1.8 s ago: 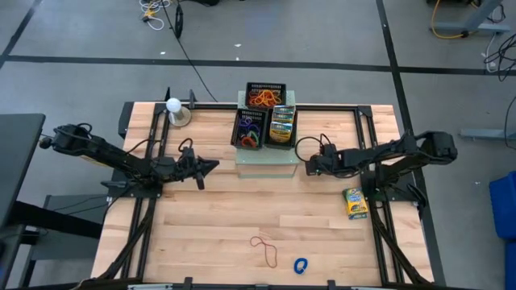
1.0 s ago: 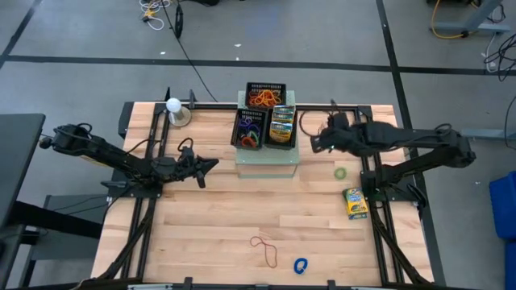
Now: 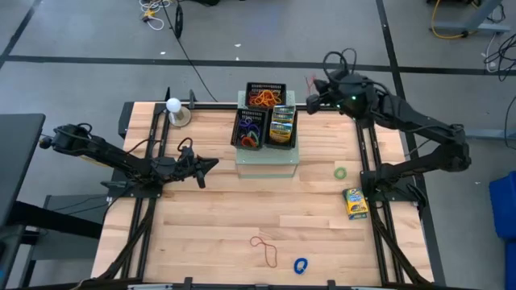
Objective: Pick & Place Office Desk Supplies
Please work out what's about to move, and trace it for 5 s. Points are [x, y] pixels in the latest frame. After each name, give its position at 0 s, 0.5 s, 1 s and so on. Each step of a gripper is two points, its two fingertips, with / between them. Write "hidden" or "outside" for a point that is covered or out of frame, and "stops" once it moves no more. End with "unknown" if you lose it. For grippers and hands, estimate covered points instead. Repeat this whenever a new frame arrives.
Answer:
red rubber band: [310, 83] [283, 80] [270, 82] [266, 88] [264, 92] stops
robot's right gripper: [315, 82]/[315, 82] [287, 77]/[287, 77] [269, 83]/[269, 83] [269, 83]/[274, 81] [284, 90]/[286, 89] [277, 166]/[278, 166] [296, 220]/[296, 220] [307, 244]/[308, 244] [299, 244]/[300, 242] [300, 257]/[301, 247] [304, 256]/[303, 246]

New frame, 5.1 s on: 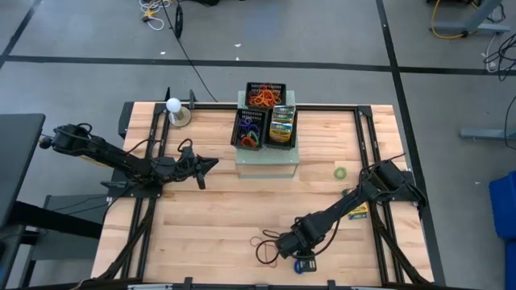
blue hair tie: [301, 265] [301, 265] [301, 265] [301, 265] hidden hidden [289, 255] [289, 255] [289, 256] [289, 256] hidden
robot's right gripper: [304, 256]/[303, 246] [308, 254]/[307, 244] [304, 273]/[302, 262] [300, 263]/[299, 254] [301, 261]/[301, 257] [271, 232]/[271, 232] [251, 204]/[251, 204] [283, 253]/[286, 247] [287, 254]/[290, 249] [285, 253]/[287, 247] [290, 254]/[291, 247]

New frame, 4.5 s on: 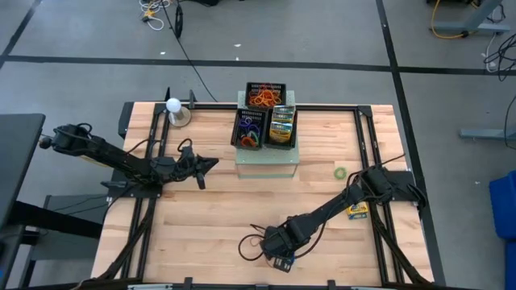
blue hair tie: [289, 256] hidden hidden hidden hidden [252, 206] [252, 206] [252, 206] [252, 206] hidden hidden
robot's left gripper: [219, 160]/[219, 160] [219, 160]/[219, 161] [219, 160]/[219, 161] [219, 160]/[219, 161] [219, 160]/[219, 161] [219, 160]/[219, 161] [219, 157]/[219, 158] [231, 173]/[231, 173] [243, 203]/[244, 208] [252, 207]/[252, 215] [250, 210]/[250, 211]
robot's right gripper: [285, 253]/[287, 247] [290, 254]/[291, 247] [271, 240]/[271, 239] [254, 205]/[255, 205] [253, 204]/[257, 203] [267, 195]/[267, 194] [294, 191]/[294, 191] [303, 194]/[303, 194] stops

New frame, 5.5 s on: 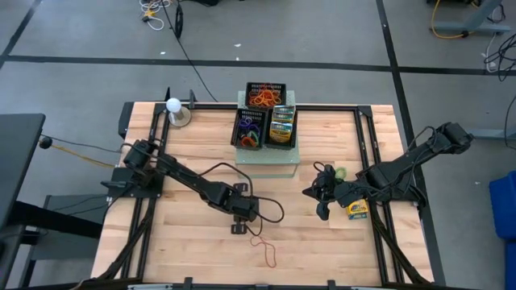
blue hair tie: hidden hidden [245, 170] [243, 137] [247, 134] [252, 130] stops
robot's left gripper: [249, 209]/[249, 214] [246, 209]/[246, 209] [242, 172]/[243, 173] [246, 128]/[246, 128] [247, 128]/[250, 131] [240, 129]/[245, 134] [239, 176]/[239, 177] [226, 180]/[226, 180] stops
robot's right gripper: [303, 193]/[303, 192] [303, 191]/[303, 190] [303, 191]/[303, 190] [301, 187]/[301, 187] [300, 183]/[300, 182] [300, 179]/[300, 179] [299, 177]/[299, 177] [284, 200]/[284, 200] [268, 241]/[271, 237] [266, 247]/[268, 243] [265, 246]/[268, 242]

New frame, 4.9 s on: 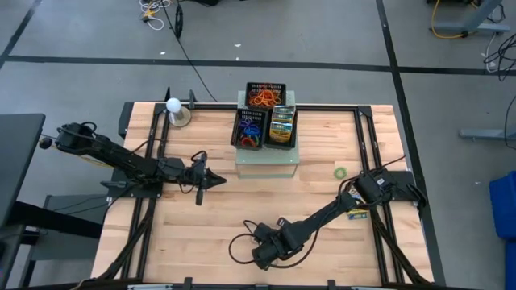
red rubber band: [265, 251] hidden hidden [267, 205] [269, 132] [263, 78] [260, 92] stops
robot's left gripper: [226, 181]/[226, 182] [226, 179]/[226, 179] [226, 178]/[226, 178] [225, 173]/[225, 174] [221, 160]/[221, 161] [221, 161]/[221, 161] [223, 165]/[223, 165] stops
robot's right gripper: [266, 247]/[268, 243] [266, 241]/[267, 240] [266, 235]/[266, 235] [268, 199]/[268, 199] [275, 125]/[275, 125] [267, 73]/[267, 73] [261, 88]/[261, 88] [266, 90]/[267, 87] [271, 84]/[276, 78] [281, 107]/[281, 106] [296, 130]/[296, 130]

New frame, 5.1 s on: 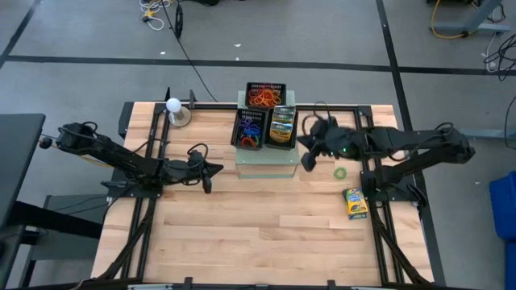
green hair tie: [340, 173] hidden hidden hidden hidden hidden hidden hidden [263, 182] [258, 184] [258, 184]
robot's left gripper: [223, 167]/[223, 167] [223, 167]/[223, 167] [223, 167]/[224, 167] [223, 167]/[224, 167] [224, 166]/[224, 166] [223, 163]/[224, 163] [225, 168]/[225, 168] [229, 173]/[229, 175] [239, 166]/[237, 175] [257, 172]/[253, 184] [258, 175]/[257, 178]
robot's right gripper: [297, 138]/[297, 137] [309, 155]/[310, 155] [310, 187]/[310, 186] [324, 185]/[326, 185] [331, 175]/[338, 175] [334, 175]/[340, 175] [324, 179]/[325, 179] [286, 186]/[286, 186] [260, 183]/[260, 183] [257, 186]/[257, 185] [257, 186]/[257, 186]

